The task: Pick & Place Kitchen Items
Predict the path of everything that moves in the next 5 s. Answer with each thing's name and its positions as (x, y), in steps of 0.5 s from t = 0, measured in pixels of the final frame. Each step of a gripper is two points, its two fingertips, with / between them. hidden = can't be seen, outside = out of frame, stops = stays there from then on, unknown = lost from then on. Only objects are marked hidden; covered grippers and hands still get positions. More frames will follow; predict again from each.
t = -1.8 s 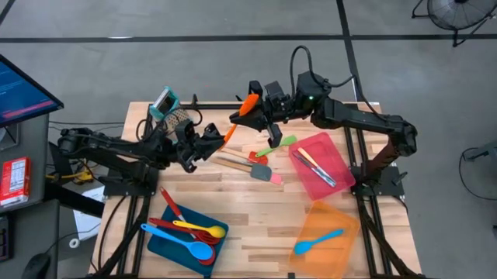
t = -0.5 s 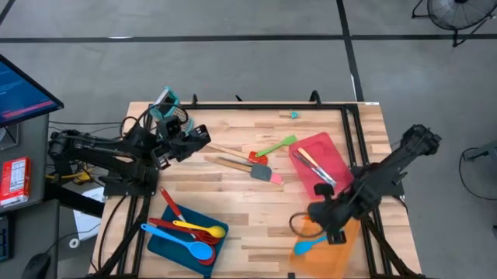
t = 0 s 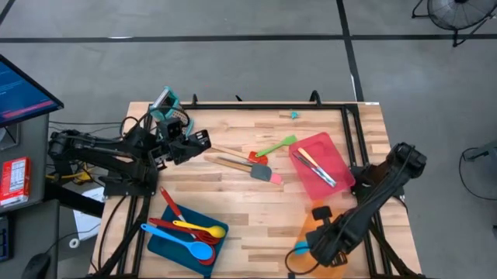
gray spatula with wooden handle: (243, 168) (243, 168) (243, 168) (243, 168) (243, 168) (243, 167) (244, 163) (242, 152) (210, 135) (162, 124) (163, 120)
robot's left gripper: (205, 147)/(201, 149) (204, 146)/(202, 147) (222, 153)/(218, 159) (248, 161)/(246, 174) (247, 166)/(247, 177) (247, 167)/(247, 176) (246, 170)/(246, 172) (251, 156)/(251, 158) (223, 129)/(222, 130) (160, 126)/(158, 128) (166, 120)/(163, 122)
robot's right gripper: (322, 240)/(322, 239) (320, 244)/(319, 240) (316, 242)/(312, 225) (313, 207)/(316, 189) (313, 203)/(317, 186) (312, 199)/(316, 182) (312, 197)/(317, 180) (308, 189)/(315, 172) (298, 175)/(305, 160) (292, 172)/(300, 156) (282, 172)/(290, 156)

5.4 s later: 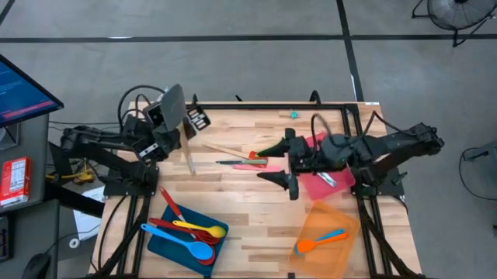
gray spatula with wooden handle: (180, 124) (215, 119) (234, 115) (249, 113) (245, 119) (281, 129) (279, 127) (277, 128) (276, 128) (275, 128) (296, 126)
robot's left gripper: (185, 128)/(180, 131) (221, 123)/(216, 126) (241, 116)/(236, 119) (258, 115)/(254, 117) (250, 124)/(247, 126) (294, 139)/(293, 142) (284, 125)/(285, 127) (282, 127)/(284, 130) (283, 126)/(284, 128) (283, 127)/(284, 128) (284, 133)/(285, 140)
robot's right gripper: (258, 174)/(258, 156) (256, 164)/(253, 145) (255, 155)/(252, 138) (262, 164)/(254, 147) (289, 175)/(278, 162) (330, 130)/(328, 117) (320, 127)/(326, 120) (299, 122)/(307, 115) (279, 123)/(286, 116) (279, 121)/(280, 120) (292, 112)/(293, 111)

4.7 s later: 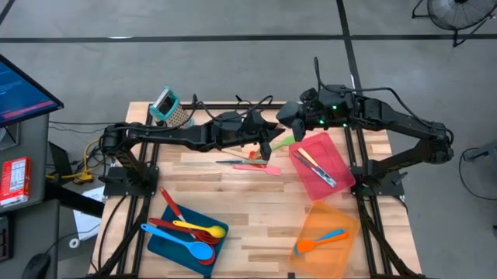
gray spatula with wooden handle: (276, 129) (310, 124) (319, 179) (330, 222) (337, 238) (331, 237) (324, 237) stops
robot's left gripper: (283, 126)/(284, 128) (282, 137)/(284, 146) (263, 140)/(264, 152) (245, 128)/(245, 140) (243, 126)/(243, 138) (242, 123)/(243, 135) (242, 122)/(244, 135) (243, 122)/(244, 135) (242, 130)/(244, 143) (251, 141)/(254, 154) (260, 151)/(262, 165)
robot's right gripper: (279, 120)/(280, 119) (309, 115)/(310, 114) (337, 157)/(338, 157) (325, 212)/(325, 211) (337, 232)/(338, 232) (334, 227)/(335, 227) (326, 221)/(330, 220) (331, 227)/(339, 226) (319, 209)/(321, 208) (323, 177)/(322, 172) (329, 165)/(330, 160)

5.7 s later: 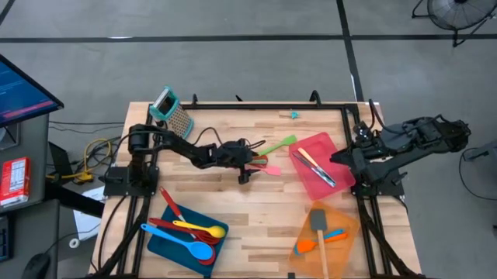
knife with pale green handle: (242, 162) (242, 162) (242, 162) (243, 161) (247, 157) (239, 142) (234, 132) (237, 132) (243, 137) (249, 136) (258, 140)
robot's left gripper: (258, 157)/(260, 170) (261, 158)/(262, 171) (260, 160)/(261, 166) (261, 161)/(262, 162) (264, 152)/(264, 152) (254, 125)/(254, 125) (236, 108)/(236, 108) (238, 112)/(238, 112) (251, 117)/(250, 117) (254, 115)/(254, 115) (265, 119)/(265, 119)
robot's right gripper: (329, 160)/(331, 157) (329, 158)/(332, 154) (330, 158)/(332, 154) (330, 157)/(332, 153) (330, 157)/(333, 153) (330, 148)/(334, 143) (298, 137)/(303, 131) (258, 139)/(259, 130) (255, 132)/(253, 122) (255, 136)/(254, 127) (251, 140)/(250, 131)

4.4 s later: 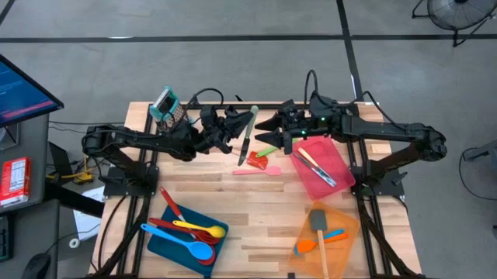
knife with pale green handle: (248, 136) (256, 139) (259, 138) (262, 141) (304, 138) (313, 148) (322, 158) (316, 165) stops
robot's left gripper: (253, 115)/(253, 115) (261, 119)/(261, 119) (268, 119)/(268, 119) (269, 121)/(269, 122) (268, 127)/(266, 134) (257, 131)/(257, 137) (247, 128)/(247, 133) (248, 128)/(249, 136) (260, 136)/(264, 146) (271, 138)/(276, 148) (272, 144)/(277, 155)
robot's right gripper: (254, 137)/(254, 127) (253, 138)/(251, 129) (252, 136)/(251, 133) (254, 138)/(254, 138) (293, 136)/(293, 135) (322, 152)/(323, 151) (320, 158)/(320, 158) (316, 162)/(318, 159) (312, 152)/(318, 144) (330, 140)/(334, 135) (336, 139)/(339, 134)

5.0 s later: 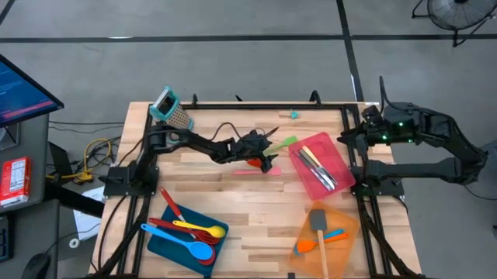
green silicone spatula: (278, 146) (278, 145) (277, 144) (276, 138) (278, 123) (254, 115) (220, 119) (245, 131) (286, 170) (274, 158) (279, 156)
robot's left gripper: (272, 144)/(277, 155) (270, 146)/(275, 155) (269, 149)/(269, 149) (271, 142)/(271, 143) (270, 129)/(270, 129) (246, 121)/(246, 121) (207, 131)/(206, 132) (230, 142)/(230, 143) (273, 178)/(273, 179) (263, 168)/(262, 169) (264, 167)/(263, 168)
robot's right gripper: (336, 139)/(339, 134) (336, 139)/(339, 134) (336, 138)/(339, 135) (336, 138)/(339, 134) (336, 138)/(339, 134) (336, 137)/(338, 134) (336, 137)/(338, 134) (336, 138)/(339, 134) (336, 139)/(339, 135) (295, 145)/(293, 133) (269, 150)/(264, 133)

